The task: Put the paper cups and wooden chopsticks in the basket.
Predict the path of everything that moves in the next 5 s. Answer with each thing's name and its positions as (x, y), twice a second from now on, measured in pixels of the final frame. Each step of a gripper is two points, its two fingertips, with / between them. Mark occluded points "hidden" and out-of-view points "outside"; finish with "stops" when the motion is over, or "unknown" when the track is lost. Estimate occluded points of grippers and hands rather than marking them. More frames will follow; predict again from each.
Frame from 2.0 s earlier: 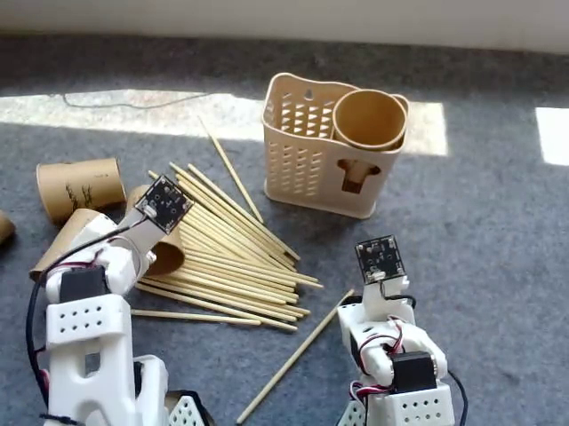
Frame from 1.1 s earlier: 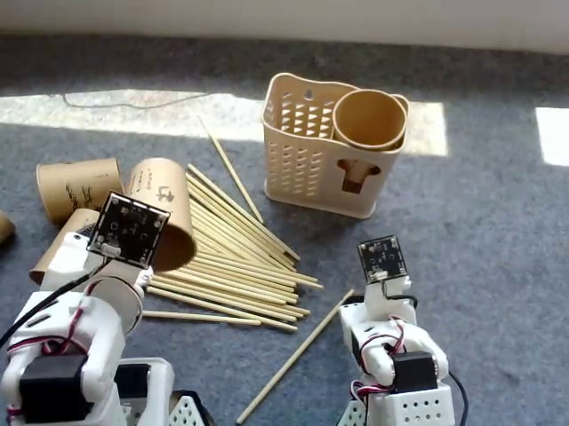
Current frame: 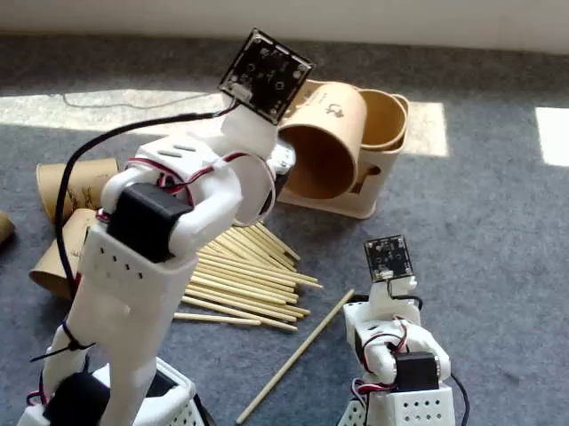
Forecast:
brown paper cup: (324, 140) (354, 130) (377, 123) (373, 124) (370, 125) stops
brown paper cup: (74, 255) (74, 255) (74, 255) (74, 255) (74, 255) (74, 255) (74, 255) (74, 255) (76, 253) (78, 245) (72, 233)
left gripper: (276, 143)/(288, 149) (312, 127)/(324, 133) (333, 103)/(365, 117) (289, 102)/(328, 117) (244, 101)/(291, 116) (154, 135)/(210, 144) (54, 197)/(117, 195) (42, 263)/(96, 259) (53, 277)/(100, 272) (58, 265)/(108, 258) (62, 255)/(104, 251)

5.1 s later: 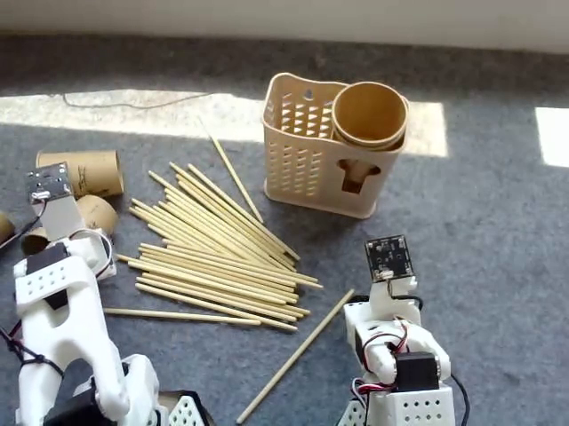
brown paper cup: (70, 230) (60, 251) (74, 245) (88, 239) (102, 230) (112, 208) (134, 195) (152, 171) (231, 147) (296, 132) (310, 124)
left gripper: (62, 253)/(102, 250) (60, 262)/(100, 259) (73, 256)/(113, 257) (86, 250)/(126, 254) (98, 242)/(138, 249) (107, 223)/(146, 234) (125, 208)/(166, 228) (139, 184)/(184, 210) (213, 156)/(256, 188) (273, 141)/(317, 178) (288, 131)/(344, 166)

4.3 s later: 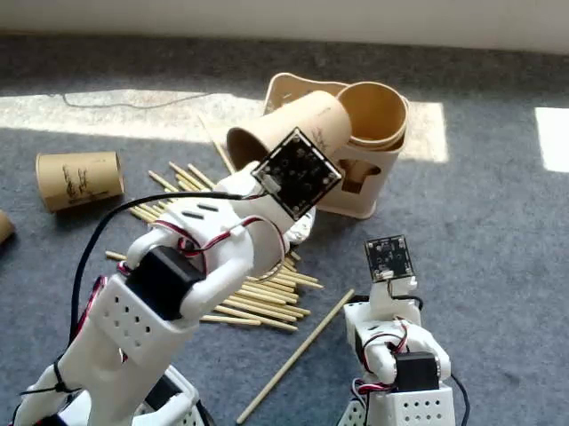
brown paper cup: (290, 135) (304, 127) (319, 119) (333, 111) (318, 106) (303, 100) (301, 100) (300, 100) (297, 102) (308, 93) (328, 77)
left gripper: (267, 146)/(307, 183) (282, 135)/(333, 171) (298, 124)/(359, 159) (313, 114)/(386, 146) (285, 105)/(361, 128) (257, 96)/(336, 109) (269, 103)/(316, 126) (282, 107)/(309, 138) (291, 110)/(310, 140) (307, 105)/(323, 135) (325, 91)/(343, 126)

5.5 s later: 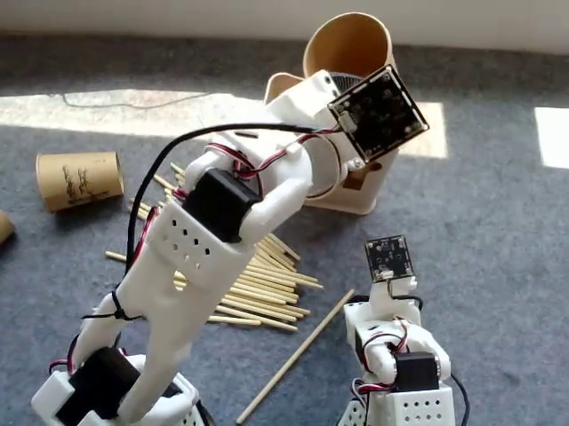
brown paper cup: (349, 60) (361, 94) (369, 115) stops
brown paper cup: (4, 227) (4, 227) (4, 227) hidden hidden hidden hidden (4, 227) (4, 223) (6, 200) hidden
left gripper: (342, 78)/(364, 117) (332, 84)/(366, 127) (253, 93)/(307, 126) (98, 124)/(170, 130) (31, 164)/(94, 158) (4, 212)/(56, 201) outside outside outside (0, 233)/(4, 222) (16, 218)/(27, 219)

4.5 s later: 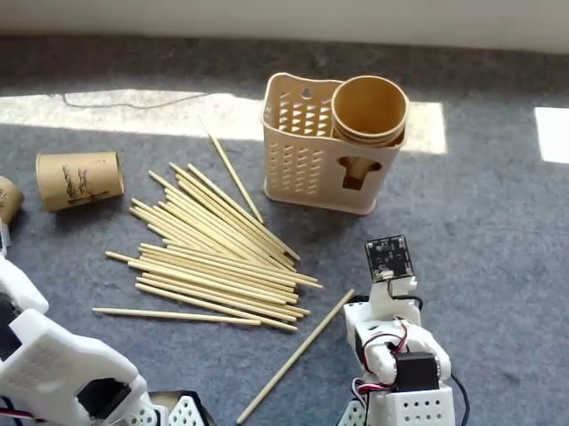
brown paper cup: (6, 200) hidden hidden hidden (127, 221) (158, 222) (166, 192) (174, 163) (182, 113) (212, 64) (280, 70)
left gripper: (0, 233)/(4, 222) (16, 218)/(27, 219) (33, 204)/(50, 217) (62, 199)/(83, 222) (106, 206)/(125, 235) (138, 206)/(155, 238) (149, 180)/(169, 213) (161, 154)/(184, 187) (166, 119)/(193, 154) (188, 87)/(218, 124) (253, 90)/(278, 127)

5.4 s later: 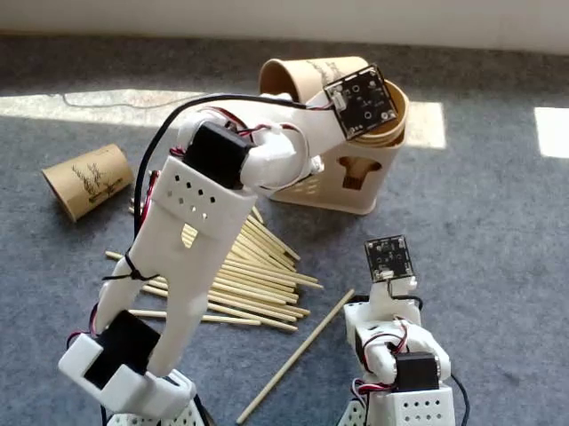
brown paper cup: (317, 87) (332, 82) (347, 76) (350, 75) (350, 75) (350, 75) (350, 75) (353, 80) (360, 92) (367, 104) (370, 109)
left gripper: (295, 99)/(314, 135) (314, 94)/(334, 133) (333, 89)/(353, 132) (352, 93)/(372, 138) (380, 101)/(398, 145) (387, 92)/(404, 136) (379, 72)/(397, 117) (375, 65)/(392, 108) (376, 78)/(393, 116) (378, 90)/(393, 123) (337, 99)/(361, 134)

